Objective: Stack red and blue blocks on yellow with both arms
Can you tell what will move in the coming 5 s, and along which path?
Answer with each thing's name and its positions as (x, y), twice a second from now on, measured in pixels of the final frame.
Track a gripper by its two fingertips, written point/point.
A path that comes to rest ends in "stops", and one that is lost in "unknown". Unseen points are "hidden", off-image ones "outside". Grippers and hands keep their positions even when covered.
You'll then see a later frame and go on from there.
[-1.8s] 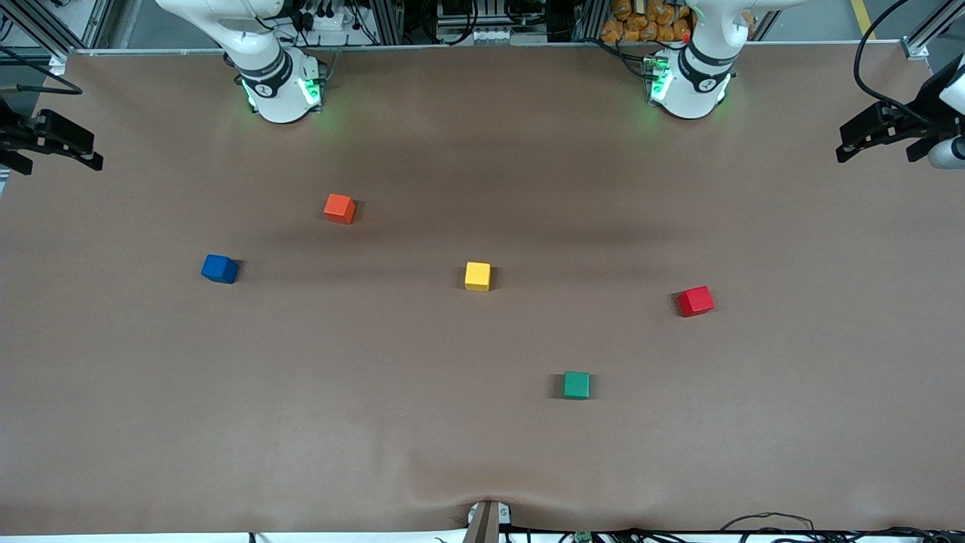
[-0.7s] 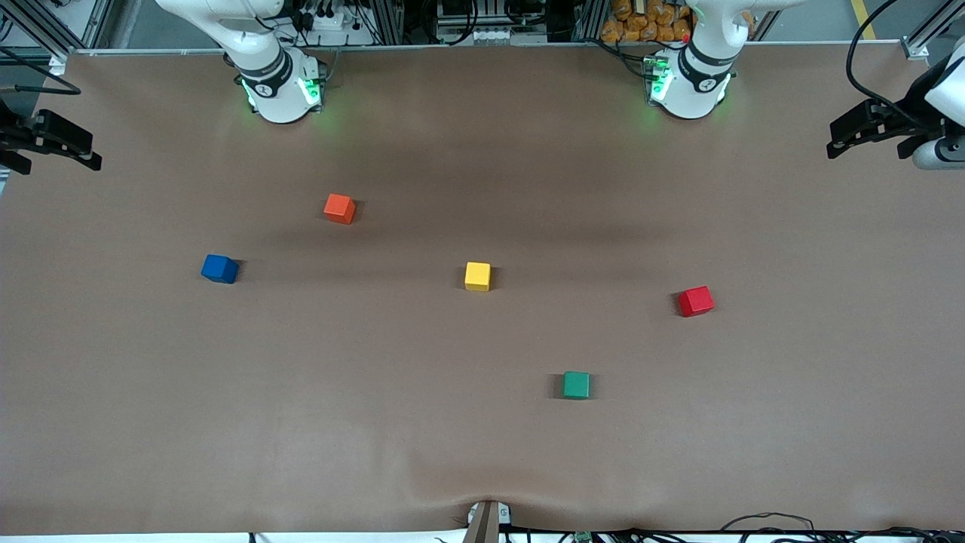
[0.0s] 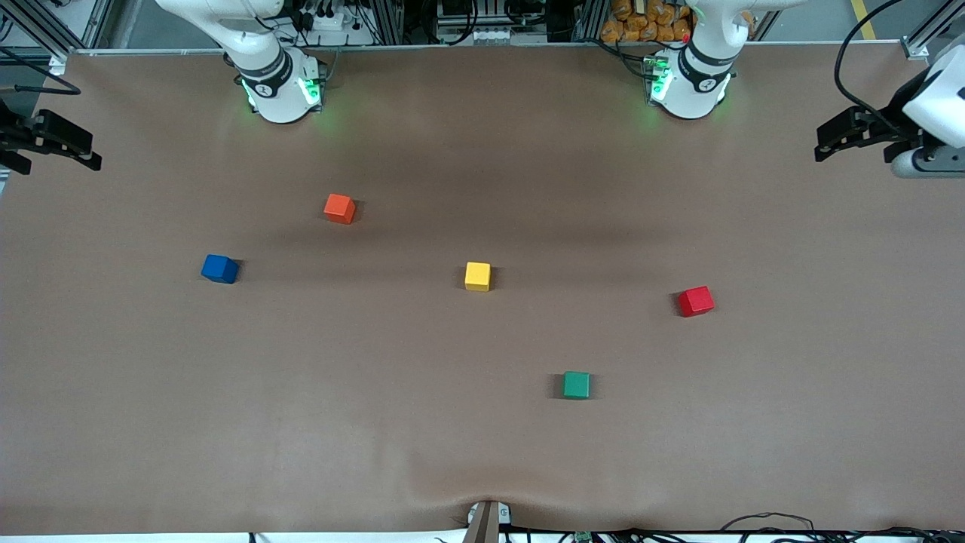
robot's left gripper: (820, 160)/(885, 159) (794, 165)/(854, 165) (783, 162)/(844, 164) (784, 161)/(845, 162) (776, 172)/(834, 174) (765, 192)/(820, 193) (750, 218)/(801, 219) (732, 252)/(778, 253) (714, 278)/(756, 267) (701, 294)/(739, 281) (691, 299)/(728, 286)

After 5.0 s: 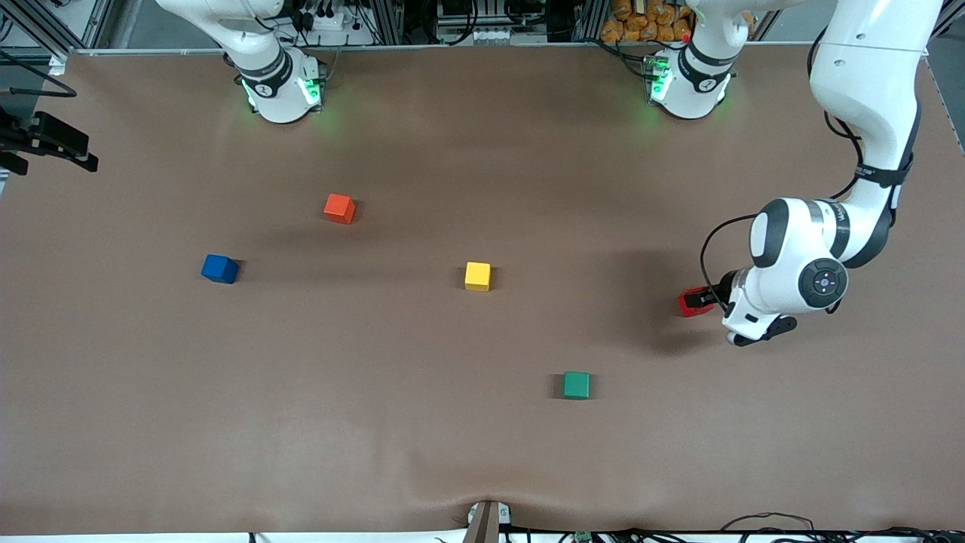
red block: (695, 302) (695, 302) (697, 302) (698, 302) (700, 302) (697, 300) (679, 295) (668, 293) (658, 291) (650, 290) (645, 292)
robot's left gripper: (692, 299)/(729, 286) (686, 301)/(722, 287) (686, 299)/(717, 287) (690, 298)/(711, 290) (691, 299)/(712, 291) (688, 296)/(710, 287) (666, 290)/(687, 280) (652, 286)/(673, 275) (641, 285)/(662, 274) (640, 287)/(661, 275) (634, 288)/(654, 276)

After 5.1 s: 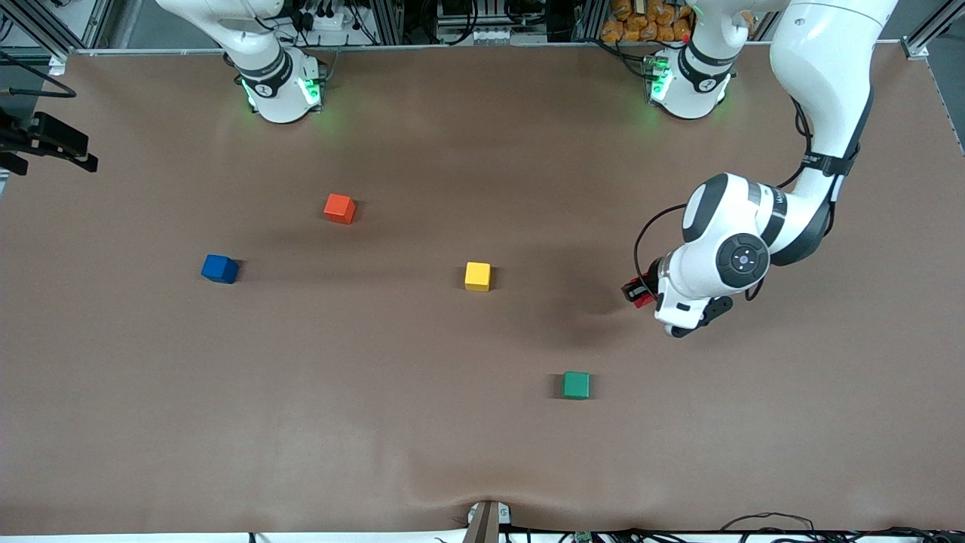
red block: (644, 293) (619, 298) (572, 292) (529, 287) (498, 283) (482, 278) (477, 276) stops
robot's left gripper: (631, 289)/(652, 277) (608, 294)/(628, 280) (558, 289)/(577, 274) (519, 286)/(535, 267) (485, 285)/(497, 265) (471, 286)/(477, 264) (468, 283)/(473, 260) stops
robot's right gripper: (28, 169)/(94, 166) (28, 169)/(94, 166) (28, 169)/(94, 166) (28, 169)/(94, 166) (31, 172)/(95, 169) (32, 180)/(95, 178) (23, 185)/(85, 185) (25, 189)/(87, 188) (31, 206)/(90, 207) (41, 223)/(97, 225) (58, 233)/(111, 234)

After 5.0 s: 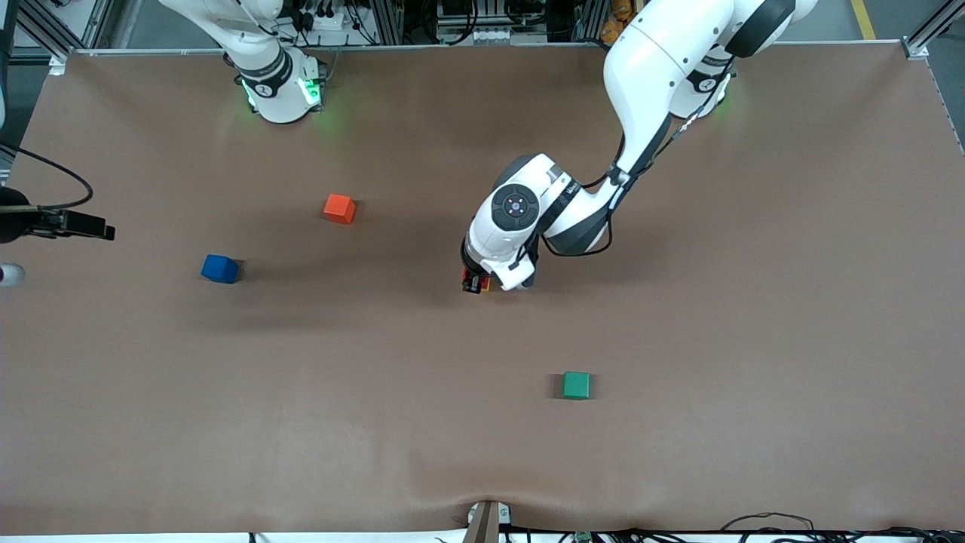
robot's left gripper: (468, 280)/(471, 258) (469, 287)/(474, 250) (468, 294)/(473, 255) (467, 294)/(472, 253) (487, 294)/(494, 251) (518, 288)/(531, 244) (541, 285)/(560, 241) (563, 276)/(586, 232) (598, 263)/(627, 221) (648, 247)/(688, 212) (717, 212)/(770, 187)
robot's right gripper: (57, 232)/(111, 234) (82, 249)/(132, 250) (115, 272)/(161, 272) (148, 274)/(190, 275) (168, 273)/(208, 274) (175, 269)/(213, 272) (183, 268)/(220, 271) (188, 267)/(225, 269) (197, 266)/(225, 268) (203, 266)/(224, 267) (200, 259)/(221, 260)

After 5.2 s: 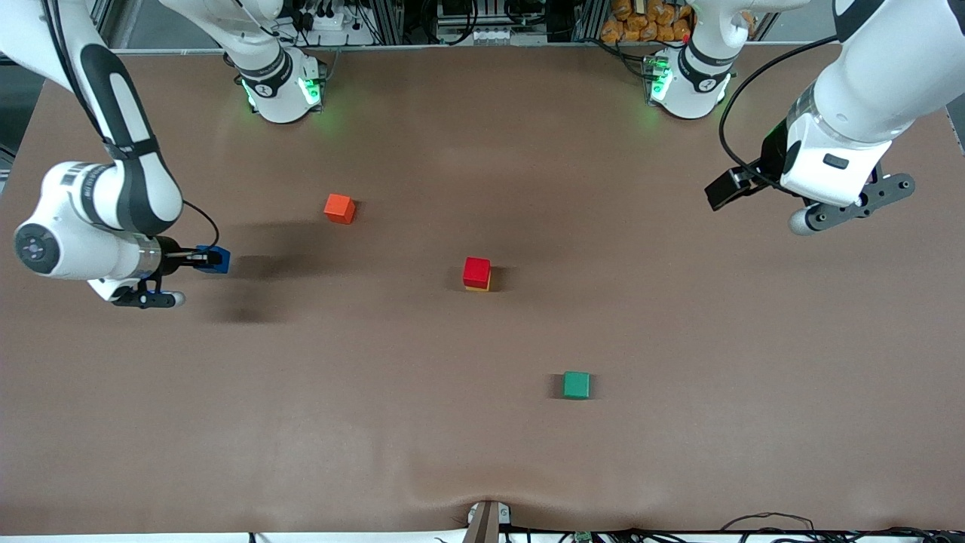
blue block: (213, 259) (241, 255) (283, 255) (360, 265) (437, 276) (472, 277) (476, 272) stops
robot's left gripper: (718, 206)/(773, 184) (751, 191)/(811, 178) (760, 186)/(822, 177) (806, 181)/(871, 178) (803, 161)/(867, 159) (807, 151)/(873, 150) (804, 155)/(869, 154) (801, 157)/(865, 156) stops
robot's right gripper: (194, 258)/(217, 258) (196, 254)/(221, 254) (269, 245)/(297, 248) (363, 263)/(391, 269) (436, 271)/(462, 275) (458, 271)/(484, 274) (463, 267)/(488, 270) stops

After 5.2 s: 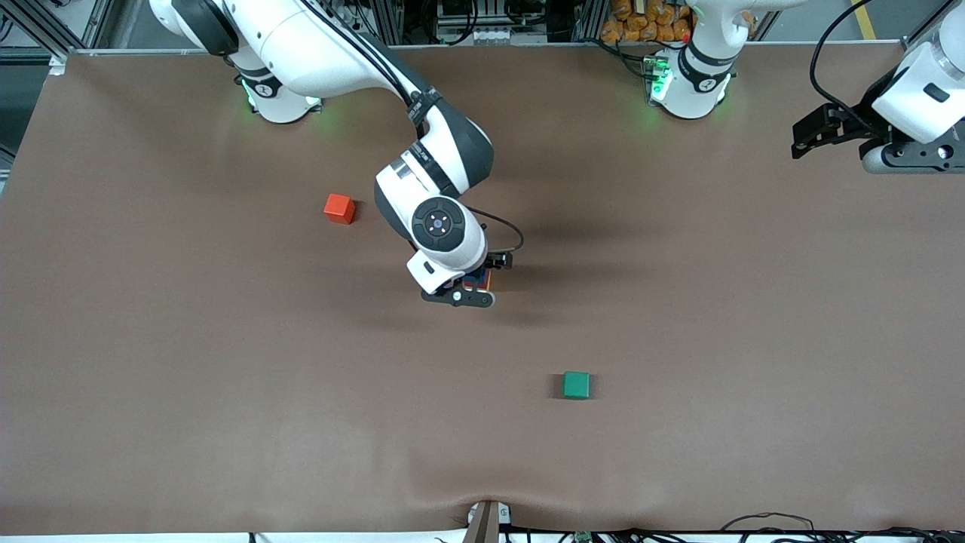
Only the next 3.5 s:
robot's right gripper: (456, 260)/(497, 264) (446, 254)/(491, 259) (336, 261)/(385, 274) (187, 259)/(238, 268) (96, 203)/(151, 216) (34, 177)/(96, 183) (54, 172)/(115, 175) (74, 158)/(134, 159)

